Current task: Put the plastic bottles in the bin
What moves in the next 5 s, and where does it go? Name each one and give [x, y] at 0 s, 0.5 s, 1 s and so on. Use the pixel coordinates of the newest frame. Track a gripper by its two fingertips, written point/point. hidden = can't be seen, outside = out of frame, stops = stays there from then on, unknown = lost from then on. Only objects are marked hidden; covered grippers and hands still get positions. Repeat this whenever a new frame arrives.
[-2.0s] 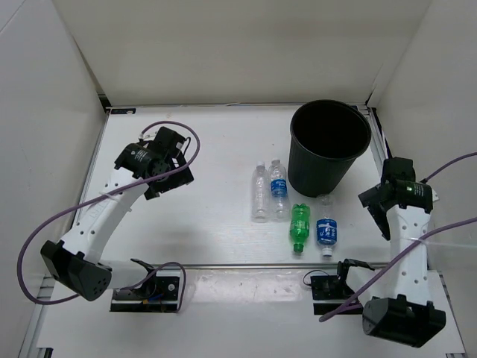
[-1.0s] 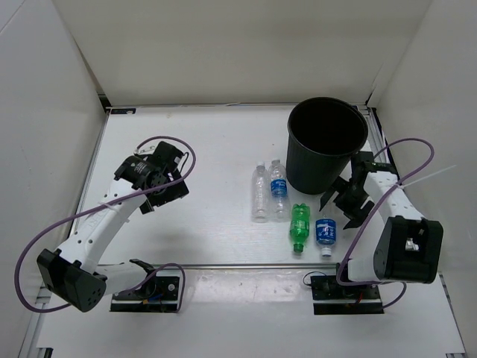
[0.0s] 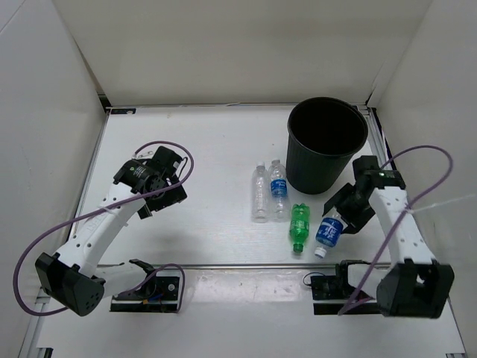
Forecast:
clear bottle with wide blue label: [332, 226] [351, 159] [335, 132] [326, 141] [322, 143] [321, 136] [321, 135] hidden [321, 135] stops
green plastic bottle: [300, 227] [300, 227] [300, 227] [300, 227] [300, 227] [305, 230] [315, 196] [335, 104] hidden hidden hidden
clear unlabeled bottle: [260, 193] [260, 193] [260, 193] [260, 193] [260, 193] [260, 193] [260, 193] [260, 193] [260, 193] [260, 193] [259, 179]
black bin: [326, 145] [326, 145] [326, 145] [326, 145] [324, 140] [322, 133] stops
robot's left gripper: [151, 213]/[177, 200] [153, 211]/[179, 199] [152, 212]/[179, 200] [151, 213]/[178, 201] [151, 211]/[178, 199] [150, 216]/[176, 205] [149, 219]/[176, 208] [164, 208]/[190, 199] [197, 173]/[223, 166] [241, 180]/[263, 175] [247, 190]/[266, 187]
robot's right gripper: [325, 217]/[341, 232] [346, 147]/[358, 166] [334, 103]/[353, 125] [310, 173]/[331, 187] [290, 215]/[314, 224] [295, 234]/[316, 242] [301, 212]/[318, 221] [320, 95]/[338, 107] [322, 98]/[344, 116] [326, 105]/[348, 122] [324, 114]/[347, 131]

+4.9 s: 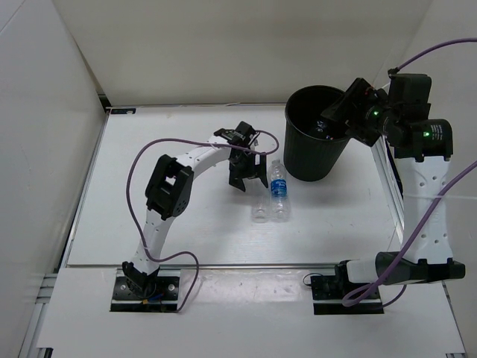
clear unlabeled bottle: [260, 193] [253, 128] [268, 54] [305, 110] [312, 126] stops
clear bottle with narrow blue label: [279, 191] [279, 191] [279, 191] [279, 191] [279, 191] [279, 191] [279, 191] [271, 179] [257, 158] [272, 55] [306, 116]
robot's left gripper: [245, 190]/[267, 186] [243, 169]/[259, 166] [257, 41]/[273, 35] [295, 98]/[317, 94] [235, 107]/[256, 101] [251, 180]/[270, 173] [260, 184]/[279, 176] [272, 191]/[287, 183] [251, 159]/[264, 151] [271, 54]/[292, 48] [290, 99]/[316, 100]
robot's right gripper: [324, 113]/[346, 131] [328, 118]/[351, 136] [342, 122]/[363, 142] [354, 128]/[377, 148] [347, 134]/[369, 154] [341, 142]/[363, 162] [340, 147]/[361, 167] [340, 151]/[362, 170] [341, 152]/[363, 172] [343, 156]/[364, 176] [343, 155]/[365, 176]

